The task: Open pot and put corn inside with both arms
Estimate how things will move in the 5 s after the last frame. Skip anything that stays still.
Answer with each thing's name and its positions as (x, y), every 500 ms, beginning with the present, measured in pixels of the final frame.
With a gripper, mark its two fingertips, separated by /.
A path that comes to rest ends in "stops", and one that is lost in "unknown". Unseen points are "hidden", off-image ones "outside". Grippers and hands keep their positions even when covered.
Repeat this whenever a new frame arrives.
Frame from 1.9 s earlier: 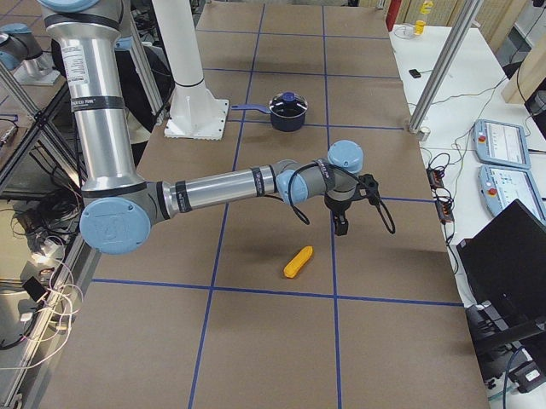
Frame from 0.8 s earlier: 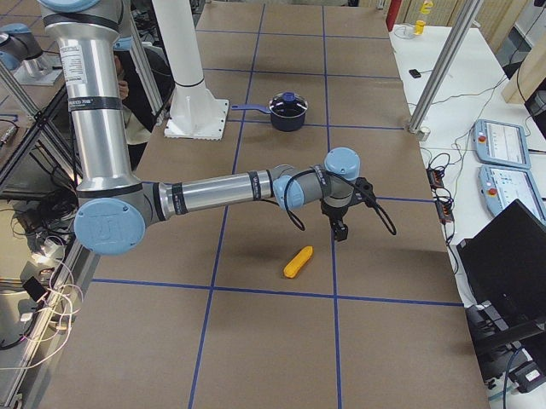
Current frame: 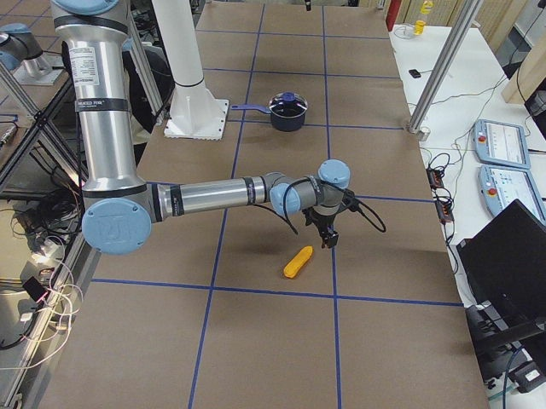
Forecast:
yellow corn cob: (298, 262) (298, 262) (298, 262) (298, 262) (298, 263) (301, 257) (306, 246) (310, 236) (313, 225) (316, 215) (319, 204)
robot's left gripper: (308, 7)/(308, 10) (304, 24)/(305, 27) (295, 31)/(297, 36) (294, 34)/(295, 40) (293, 34)/(295, 40) (294, 35)/(296, 41) (293, 38)/(295, 44) (290, 52)/(292, 59) (289, 69)/(290, 79) (292, 81)/(292, 92) (291, 86)/(291, 98)
robot's right gripper: (309, 226)/(324, 246) (305, 233)/(322, 252) (302, 242)/(321, 259) (299, 254)/(318, 269) (299, 256)/(314, 268) (301, 259)/(310, 266) (304, 254)/(311, 260) (313, 229)/(320, 236) (320, 204)/(327, 210) (321, 199)/(329, 206) (321, 200)/(329, 206)

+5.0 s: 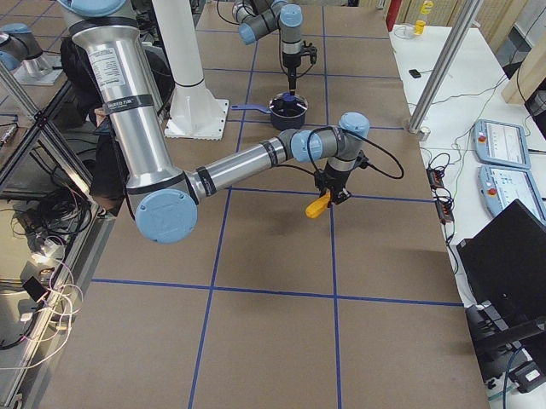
yellow corn cob: (319, 204) (319, 204) (319, 204) (322, 196) (319, 178) (310, 150) (298, 129) (287, 108) (287, 105) stops
glass lid with blue knob: (288, 103) (288, 103) (288, 103) (286, 100) (283, 91) (280, 77) (285, 68) (289, 59) stops
robot's left gripper: (291, 87)/(291, 98) (290, 93)/(290, 104) (290, 96)/(290, 104) (289, 95)/(289, 103) (284, 84)/(283, 92) (282, 70)/(280, 77) (288, 61)/(284, 67) (293, 55)/(288, 61) (293, 53)/(289, 58) (292, 45)/(287, 50) (290, 43)/(286, 48)
robot's right gripper: (321, 200)/(329, 206) (321, 200)/(329, 206) (322, 200)/(329, 206) (323, 197)/(330, 204) (325, 176)/(331, 183) (315, 148)/(319, 155) (302, 125)/(305, 132) (292, 105)/(294, 111) (290, 96)/(292, 102) (292, 98)/(293, 104) (294, 100)/(295, 106)

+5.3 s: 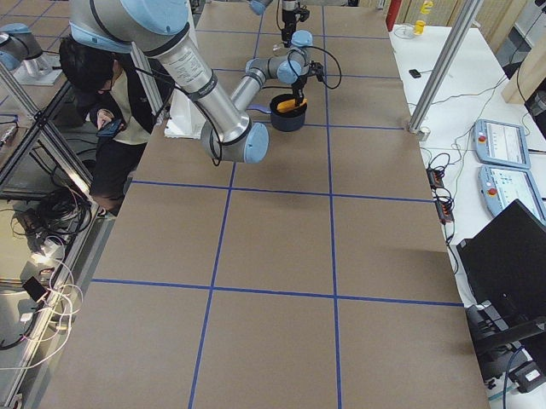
robot's left gripper: (289, 43)/(285, 47) (288, 43)/(284, 47) (289, 45)/(285, 50) (291, 47)/(287, 52) (292, 48)/(287, 53) (292, 48)/(288, 53) (296, 41)/(290, 47) (304, 19)/(298, 24) outside/(299, 0) outside outside
robot's right gripper: (295, 99)/(297, 106) (298, 91)/(302, 105) (304, 88)/(308, 103) (305, 90)/(310, 105) (305, 90)/(310, 105) (306, 90)/(310, 105) (313, 93)/(318, 109) (329, 122)/(337, 141) (337, 162)/(345, 184) (334, 197)/(341, 222) (336, 211)/(342, 237)

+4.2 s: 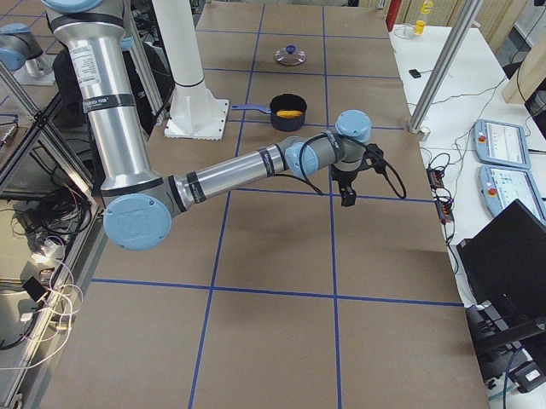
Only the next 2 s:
robot's right gripper: (336, 179)/(344, 202) (334, 204)/(341, 230) (332, 217)/(337, 243) (326, 225)/(330, 252) (327, 225)/(330, 252)

